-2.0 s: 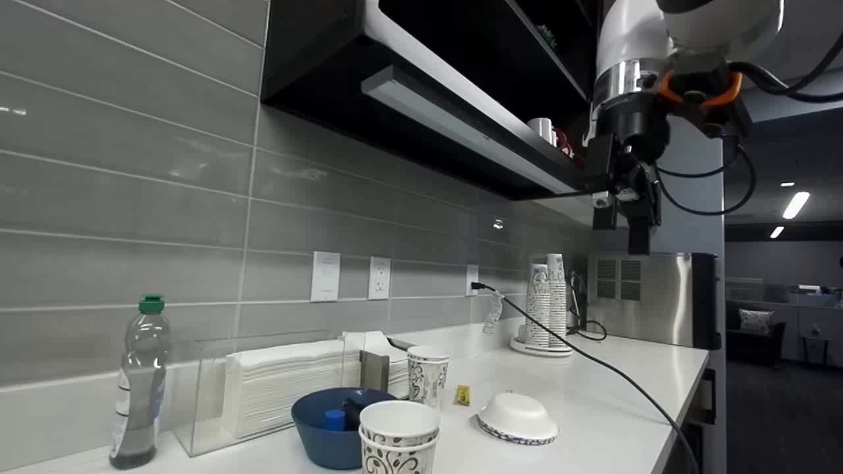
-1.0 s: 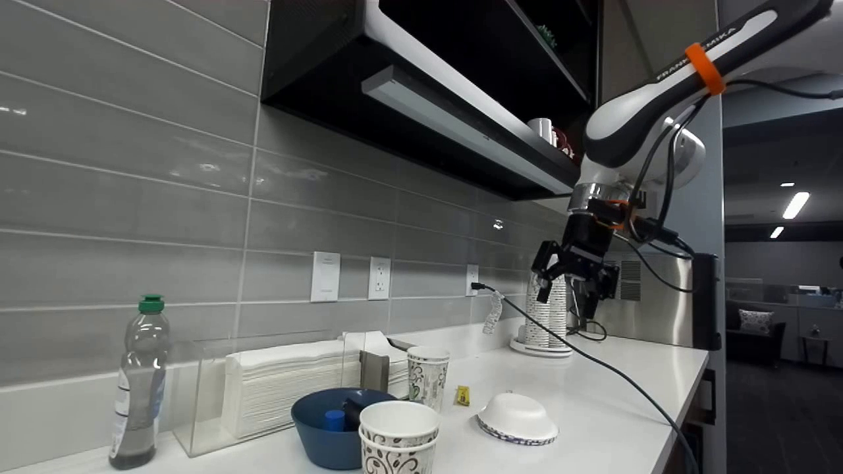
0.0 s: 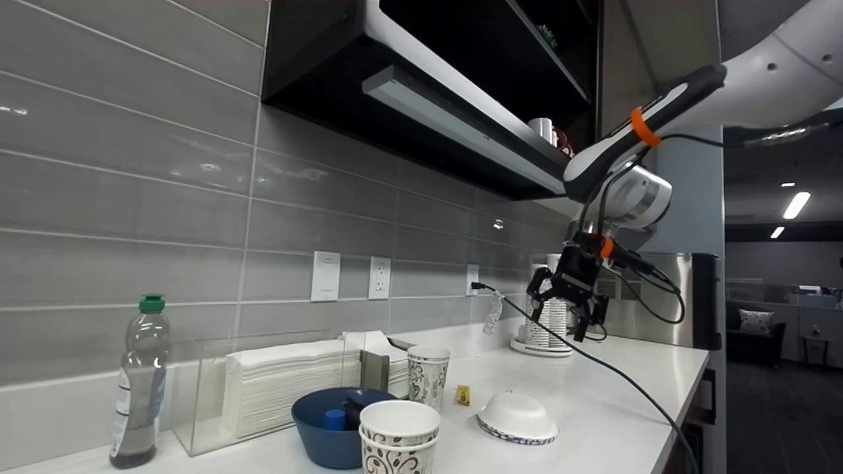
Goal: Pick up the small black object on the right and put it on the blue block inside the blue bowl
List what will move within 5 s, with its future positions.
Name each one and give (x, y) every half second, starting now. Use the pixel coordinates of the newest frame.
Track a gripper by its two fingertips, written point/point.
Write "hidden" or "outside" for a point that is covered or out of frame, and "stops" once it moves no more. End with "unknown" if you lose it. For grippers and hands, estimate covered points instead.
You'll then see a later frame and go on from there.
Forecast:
gripper: (577, 342)/(537, 324) (572, 365)/(533, 348) (564, 364)/(526, 348) (530, 374)/(493, 359) (534, 385)/(496, 378) (532, 395)/(495, 382) (517, 394)/(489, 384) (517, 396)/(491, 388) (519, 397)/(499, 391) (516, 396)/(509, 394) (516, 390)/(515, 390)

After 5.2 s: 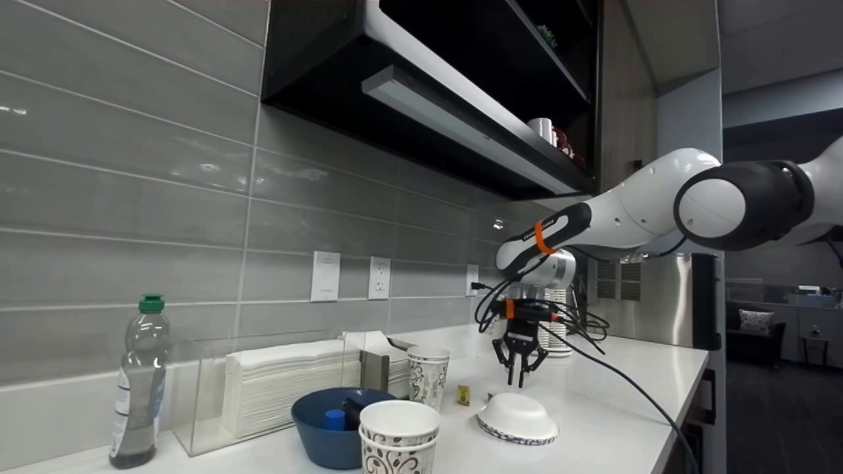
small black object: (498, 398) (498, 398) (498, 398) (498, 398) (498, 398) (498, 398) (497, 398) (496, 397) (506, 386) (524, 359) (532, 353)
gripper: (521, 387)/(512, 385) (532, 389)/(504, 382) (541, 392)/(505, 383) (543, 391)/(506, 383) (516, 394)/(489, 380) (519, 406)/(499, 390) (512, 405)/(500, 394) (507, 400)/(503, 396) (519, 387)/(516, 384) (534, 358)/(529, 356) (538, 364)/(531, 361)

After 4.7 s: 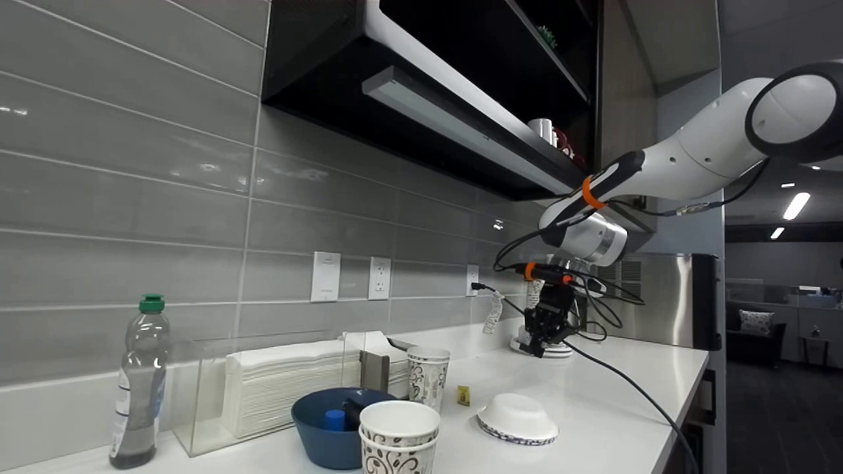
small black object: (529, 350) (533, 354) (523, 346) (509, 328) (503, 326) (450, 333) (387, 345) (354, 367) (344, 386) (342, 395) (339, 399)
gripper: (538, 357)/(532, 354) (539, 363)/(531, 360) (528, 361)/(520, 358) (502, 334)/(493, 330) (500, 335)/(491, 330) (437, 336)/(428, 331) (371, 338)/(362, 333) (348, 365)/(339, 362) (337, 383)/(327, 383) (338, 395)/(329, 396) (331, 394)/(321, 395)

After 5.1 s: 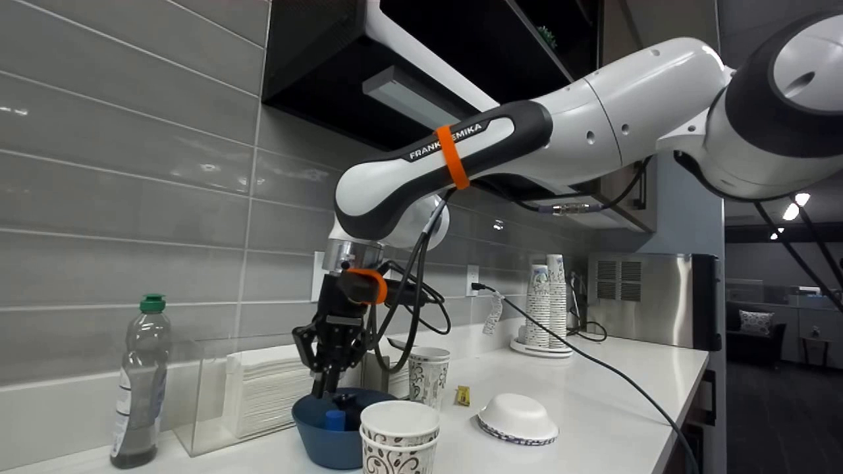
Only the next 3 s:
small black object: (339, 399) (339, 410) (340, 413) (342, 413) stops
gripper: (329, 394)/(319, 395) (324, 406)/(314, 408) (327, 405)/(318, 408) (330, 407)/(320, 409) (341, 397)/(311, 405) (341, 347)/(293, 340) (357, 332)/(322, 300)

